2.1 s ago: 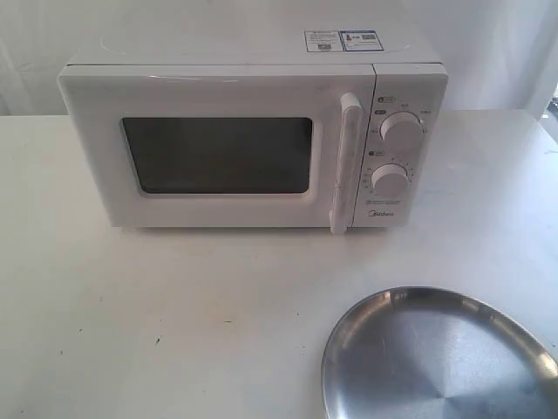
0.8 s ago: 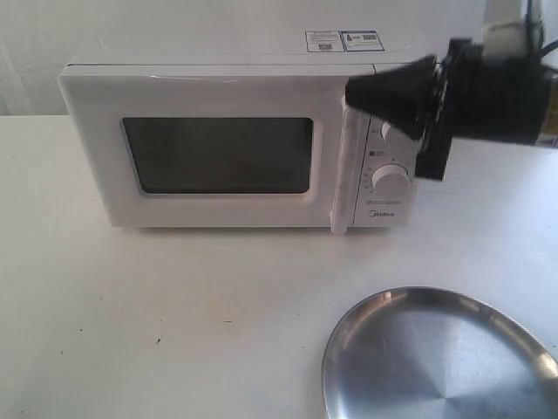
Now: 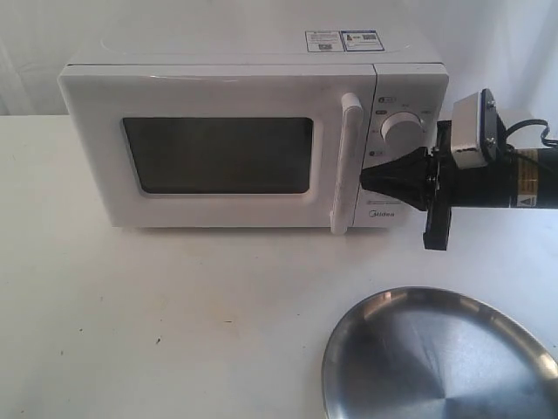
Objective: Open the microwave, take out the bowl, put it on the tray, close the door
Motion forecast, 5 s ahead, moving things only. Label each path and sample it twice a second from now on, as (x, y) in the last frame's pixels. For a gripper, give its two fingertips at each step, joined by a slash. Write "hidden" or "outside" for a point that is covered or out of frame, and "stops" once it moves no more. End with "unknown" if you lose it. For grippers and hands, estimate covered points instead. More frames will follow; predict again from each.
black robot gripper: (362, 183)/(363, 175) (361, 173)/(368, 155) (345, 201)/(359, 172) (340, 202)/(352, 180) (336, 186)/(350, 165) (315, 189)/(333, 165) (321, 184)/(333, 164) (338, 174)/(339, 162) (276, 184)/(277, 175) (306, 178)/(307, 169) (348, 150)/(350, 142)

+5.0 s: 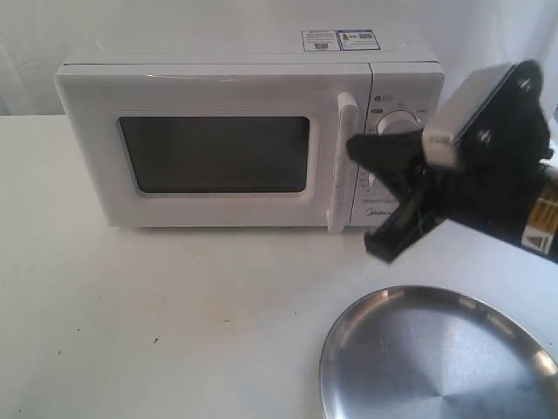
black robot gripper: (348, 150)/(350, 142) outside outside (374, 184)/(381, 170) (331, 190)/(359, 165) (313, 191)/(335, 164) (313, 192)/(333, 165) (321, 194)/(344, 170) (340, 168)/(349, 157) (350, 168)/(352, 160) (346, 182)/(353, 164)

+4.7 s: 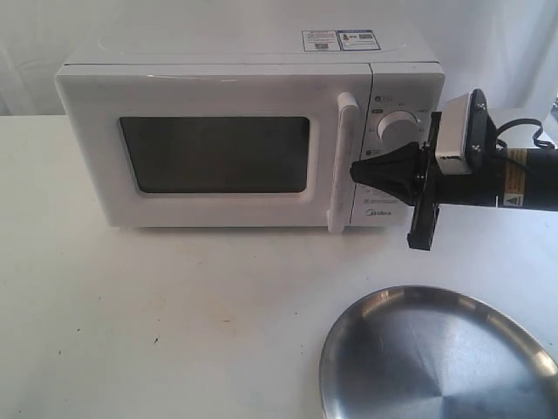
black robot gripper: (351, 175)/(353, 167) (344, 186)/(353, 163) (328, 194)/(348, 164) (316, 191)/(341, 165) (315, 191)/(340, 164) (318, 189)/(340, 165) (340, 178)/(347, 167) (357, 154)/(359, 145) (369, 122)/(371, 112) (384, 95)/(385, 86) (393, 113)/(396, 104)

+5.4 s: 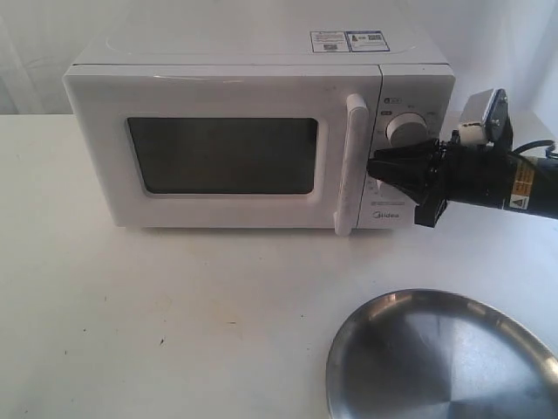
black robot gripper: (368, 167)/(375, 155) (356, 170)/(365, 158) (344, 173)/(355, 160) (349, 181)/(357, 170) (365, 194)/(368, 187) (350, 185)/(354, 178) (343, 183)/(350, 174) (343, 184)/(355, 172) (341, 168)/(364, 149) (324, 161)/(346, 144) (317, 158)/(335, 144)

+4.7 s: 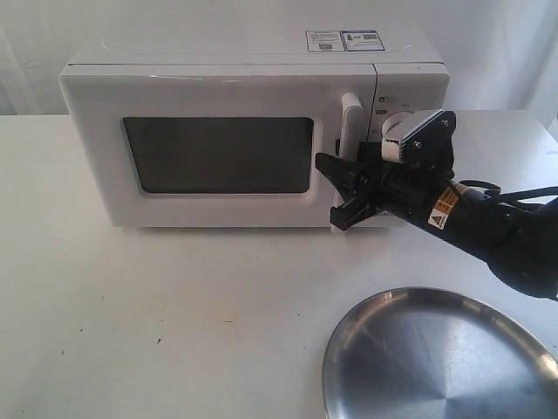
white microwave door: (220, 148) (218, 147) (216, 148) (215, 153) (211, 167) (205, 185) (118, 243) (49, 254) (42, 255) stops
cream bowl: hidden hidden hidden hidden hidden hidden (218, 151) (218, 151) (229, 142) hidden hidden
black robot gripper: (316, 160)/(337, 144) (318, 157)/(334, 144) (317, 159)/(331, 147) (314, 173)/(326, 158) (300, 211)/(309, 189) (304, 248)/(313, 221) (335, 118)/(366, 74) (209, 173)/(236, 126) (195, 152)/(216, 128) (206, 147)/(219, 131) (216, 173)/(226, 160)

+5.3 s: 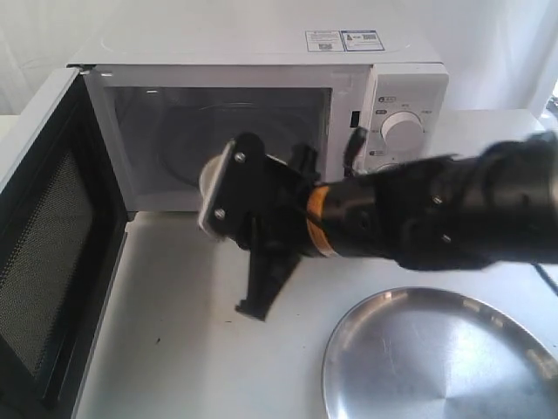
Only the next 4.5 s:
white microwave door: (42, 255) (42, 255) (42, 255) (42, 255) (42, 255) (42, 255) (42, 255) (42, 255) (42, 255) (128, 229)
cream bowl: (248, 189) (436, 319) (456, 323) (456, 323) (456, 323) (456, 323) (456, 323) (456, 323) hidden (456, 323)
black robot gripper: (222, 192)/(231, 181) (397, 303)/(405, 292) (276, 272)/(284, 258) (314, 78)/(320, 68) (416, 93)/(424, 86) (436, 159)/(456, 138) (424, 155)/(448, 128) outside outside outside

